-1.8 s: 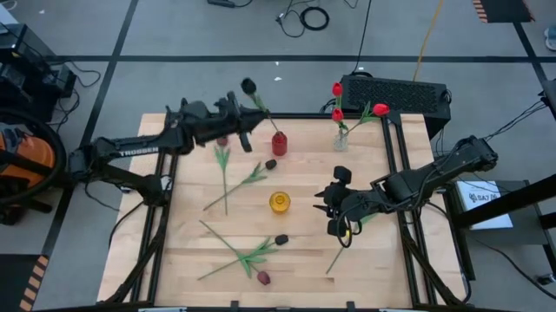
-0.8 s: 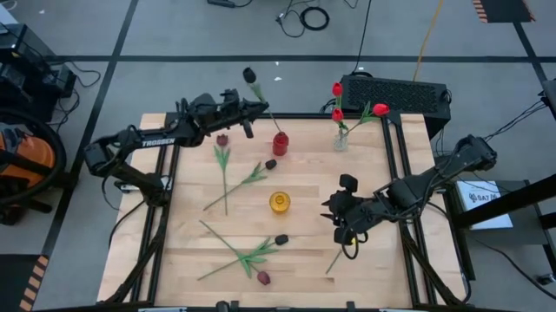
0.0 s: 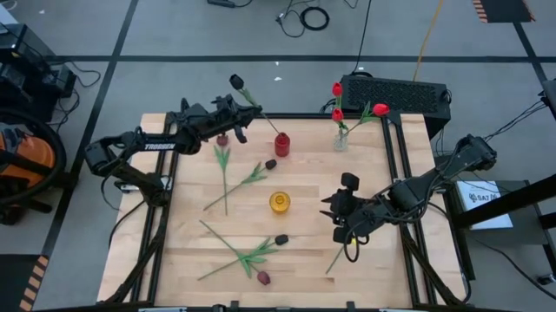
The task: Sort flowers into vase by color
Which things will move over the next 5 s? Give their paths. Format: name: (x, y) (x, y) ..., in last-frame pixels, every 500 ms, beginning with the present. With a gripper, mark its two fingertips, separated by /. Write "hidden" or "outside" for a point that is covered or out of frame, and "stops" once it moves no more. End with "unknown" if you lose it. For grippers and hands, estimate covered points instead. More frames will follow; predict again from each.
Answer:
black tulip: (254, 103) (255, 110) (257, 116) (258, 118) (259, 116) (260, 116) (265, 120) (271, 124) stops
robot's left gripper: (261, 108)/(261, 109) (262, 110)/(262, 111) (266, 118)/(266, 120) (264, 123)/(267, 131) (261, 134)/(265, 142) (266, 125)/(270, 133) (267, 129)/(267, 130) (255, 144)/(255, 145) (249, 177)/(249, 178) (243, 183)/(244, 185) (237, 179)/(241, 188)

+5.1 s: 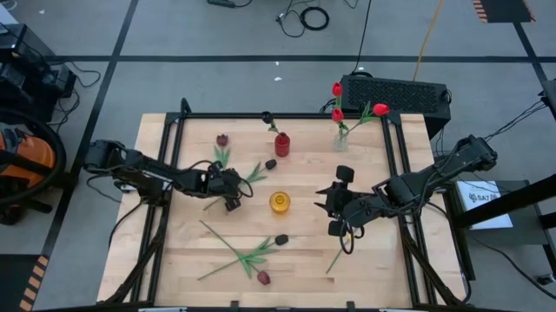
black tulip: (246, 181) (246, 180) (243, 184) (240, 191) (236, 197) (234, 195) (244, 195) (276, 201) (287, 204) (299, 207) (304, 208)
robot's left gripper: (235, 179)/(239, 189) (237, 184)/(238, 188) (234, 182)/(235, 183) (232, 190)/(232, 191) (228, 203)/(228, 203) (230, 199)/(229, 200) (241, 197)/(240, 198) (275, 206)/(275, 206) (290, 211)/(290, 211) stops
robot's right gripper: (315, 202)/(316, 194) (314, 203)/(316, 194) (314, 203)/(316, 194) (314, 203)/(316, 194) (314, 203)/(316, 194) (309, 201)/(311, 192) (296, 196)/(298, 187) (296, 199)/(298, 190) (298, 210)/(299, 200) (297, 214)/(297, 204) (294, 219)/(294, 201)

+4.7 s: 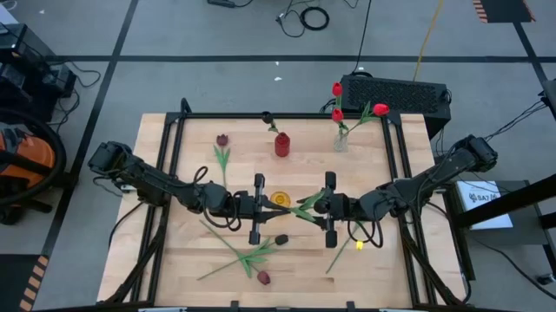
black tulip: (303, 208) (304, 208) (305, 208) (307, 208) (310, 206) (319, 175) (315, 143) (306, 126) (303, 122) (298, 110) (290, 109)
robot's left gripper: (290, 211)/(290, 212) (293, 210)/(293, 210) (293, 208)/(293, 209) (293, 210)/(293, 211) (287, 194)/(288, 210) (265, 188)/(267, 202) (261, 180)/(264, 194) stops
robot's right gripper: (297, 215)/(297, 203) (291, 221)/(292, 201) (290, 217)/(291, 206) (290, 211)/(291, 210) (297, 208)/(297, 208) (309, 179)/(309, 179) (302, 132)/(302, 132) (294, 128)/(294, 127) (295, 127)/(295, 126) (293, 105)/(293, 105) (288, 109)/(288, 109)

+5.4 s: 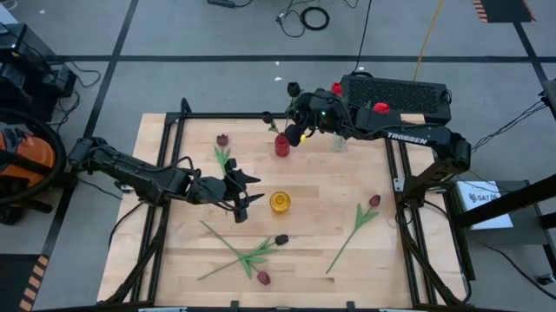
robot's left gripper: (261, 180)/(264, 194) (261, 180)/(264, 194) (261, 180)/(264, 194) (261, 182)/(264, 196) (260, 185)/(262, 198) (257, 216)/(256, 230) (258, 244)/(256, 257) (253, 244)/(253, 258) (249, 250)/(250, 263) (253, 253)/(255, 266) (254, 252)/(255, 263)
robot's right gripper: (286, 112)/(286, 112) (281, 117)/(281, 117) (281, 119)/(285, 114) (281, 123)/(291, 110) (301, 122)/(312, 106) (324, 170)/(330, 148) (323, 181)/(329, 163) (329, 204)/(330, 191) (337, 222)/(336, 212) stops

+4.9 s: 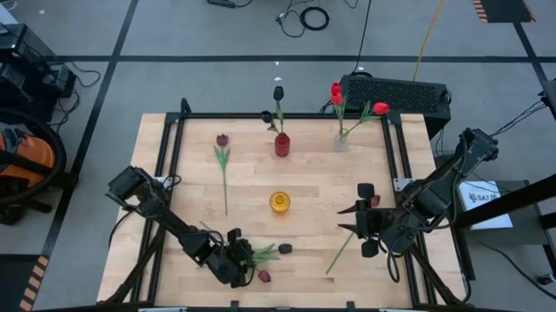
black tulip: (251, 257) (252, 255) (254, 250) (256, 244) (253, 242) (250, 240) (248, 240) (250, 244) stops
purple tulip: (241, 256) (241, 255) (242, 250) (244, 246) stops
robot's left gripper: (254, 253)/(255, 265) (256, 252)/(256, 255) (259, 256)/(259, 258) (259, 243)/(259, 245) (260, 241)/(260, 242) (253, 238)/(254, 241) (251, 236)/(252, 241) (245, 244)/(246, 249) (239, 248)/(240, 256) (241, 245)/(242, 252) (236, 241)/(237, 249)
robot's right gripper: (339, 224)/(338, 214) (337, 225)/(336, 215) (336, 226)/(336, 215) (331, 229)/(331, 219) (312, 232)/(311, 222) stops

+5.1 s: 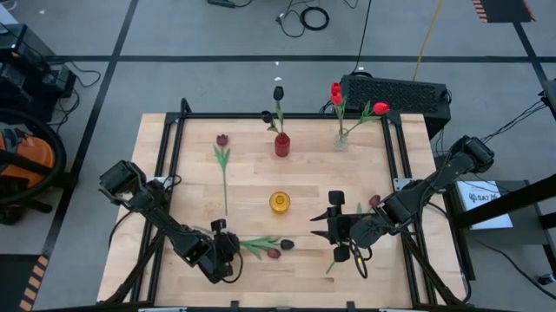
black tulip: (251, 243) (251, 240) (254, 228) (271, 199) (296, 205) (302, 219) (303, 212) (301, 195) (300, 129) (299, 107) (295, 110)
robot's left gripper: (236, 242)/(237, 250) (237, 243)/(237, 245) (238, 237)/(238, 238) (254, 206)/(255, 206) (279, 209)/(279, 210) (287, 219)/(287, 220) (287, 217)/(287, 220) (260, 184)/(266, 197) (240, 176)/(246, 188) stops
robot's right gripper: (311, 231)/(311, 221) (311, 231)/(311, 221) (311, 231)/(311, 221) (300, 221)/(301, 211) (288, 212)/(290, 196) (289, 227)/(288, 208) (288, 219)/(288, 217) (288, 194)/(288, 193) (290, 128)/(290, 127) (293, 113)/(293, 113) (286, 115)/(286, 115)

